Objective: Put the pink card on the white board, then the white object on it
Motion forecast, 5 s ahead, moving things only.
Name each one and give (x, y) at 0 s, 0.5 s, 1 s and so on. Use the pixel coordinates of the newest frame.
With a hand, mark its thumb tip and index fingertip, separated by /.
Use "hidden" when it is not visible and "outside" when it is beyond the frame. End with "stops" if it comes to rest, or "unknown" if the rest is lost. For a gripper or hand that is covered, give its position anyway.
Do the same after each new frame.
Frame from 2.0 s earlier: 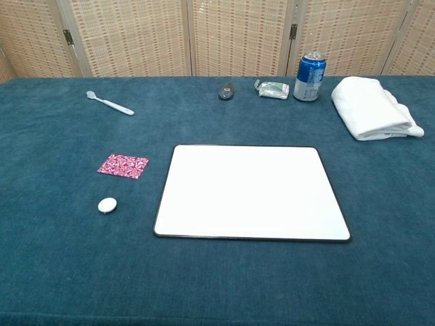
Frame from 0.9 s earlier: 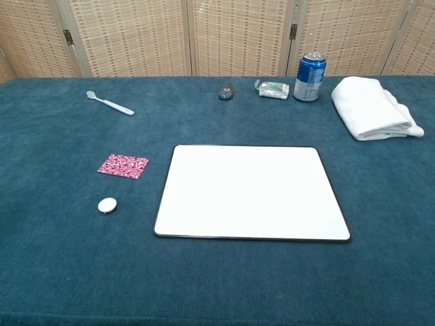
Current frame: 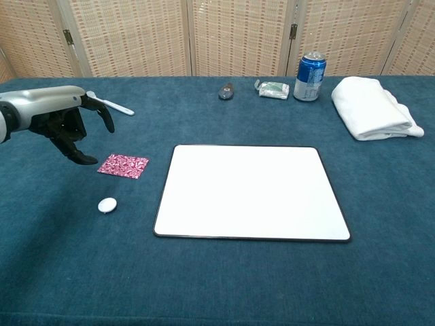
pink patterned card: (123, 166) (123, 166) (123, 166) (123, 166) (123, 166) (123, 166) (124, 167) (128, 166) (138, 159) (182, 170) (227, 182)
left robot hand: (97, 162)/(112, 131) (109, 163)/(122, 138) (112, 173)/(126, 144) (116, 175)/(128, 149) (114, 174)/(126, 150) (112, 175)/(123, 152) (113, 176)/(122, 156) (115, 173)/(123, 154) (125, 166)/(131, 148) (169, 178)/(174, 156) (214, 190)/(218, 167)

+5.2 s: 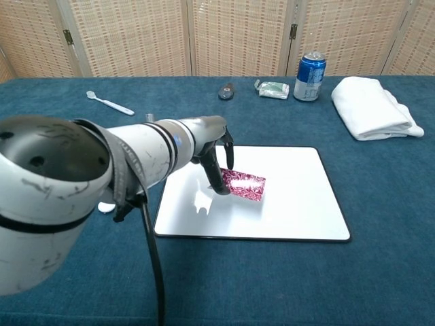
left robot hand: (228, 192)/(230, 168) (226, 185)/(230, 159) (193, 188)/(200, 159) (136, 207)/(145, 178) (117, 212)/(127, 185) (108, 212)/(118, 187) (109, 215)/(118, 192) (110, 217)/(118, 196) (111, 217)/(119, 197) (111, 214)/(116, 199) (111, 214)/(116, 199)

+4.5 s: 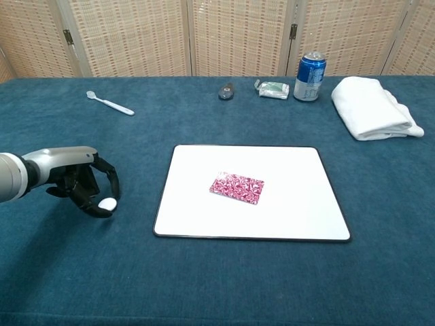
white round magnet: (107, 204) (107, 204) (107, 203) (114, 197) (158, 184) (223, 179) (244, 179) (239, 182) (235, 184) stops
left robot hand: (111, 214)/(116, 199) (111, 214)/(116, 199) (110, 212)/(114, 197) (118, 206)/(120, 191) (162, 193)/(164, 176) (227, 187)/(229, 171) (249, 187)/(249, 172) (244, 188)/(246, 174) (240, 186)/(246, 170) (163, 182)/(202, 123) outside

